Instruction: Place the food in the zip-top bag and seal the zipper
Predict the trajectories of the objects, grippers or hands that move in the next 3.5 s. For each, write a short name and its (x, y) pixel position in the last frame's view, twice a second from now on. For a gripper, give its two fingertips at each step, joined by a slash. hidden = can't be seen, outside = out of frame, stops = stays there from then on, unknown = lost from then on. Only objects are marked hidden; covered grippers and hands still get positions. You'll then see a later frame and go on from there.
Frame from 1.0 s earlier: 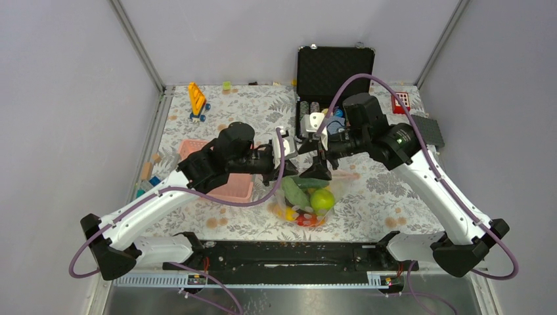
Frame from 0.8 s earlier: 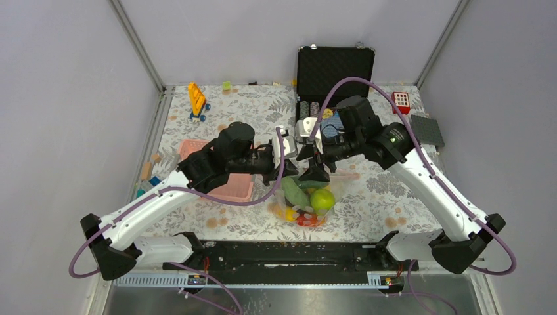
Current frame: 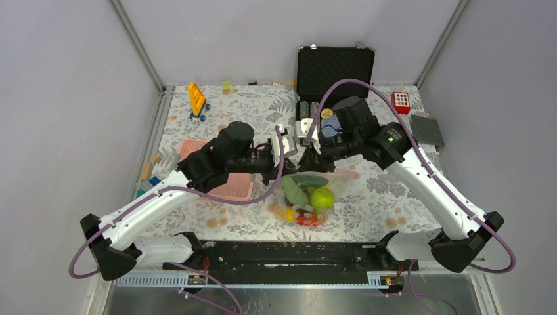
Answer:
clear zip-top bag of toy food: (308, 198) (307, 195) (306, 190) (307, 189) (316, 182) (339, 172) (357, 176) (359, 179)
robot's left gripper: (297, 170)/(297, 170) (293, 164)/(293, 165) (290, 161)/(290, 162) (291, 160)/(291, 160) (289, 137)/(300, 166) (265, 89)/(293, 109) (229, 120)/(259, 123) (211, 138)/(240, 133)
robot's right gripper: (298, 170)/(298, 167) (309, 164)/(309, 162) (337, 160)/(337, 158) (342, 162)/(343, 160) (356, 159)/(358, 158) (395, 165)/(398, 165) (407, 181)/(422, 186) (394, 158)/(421, 170)

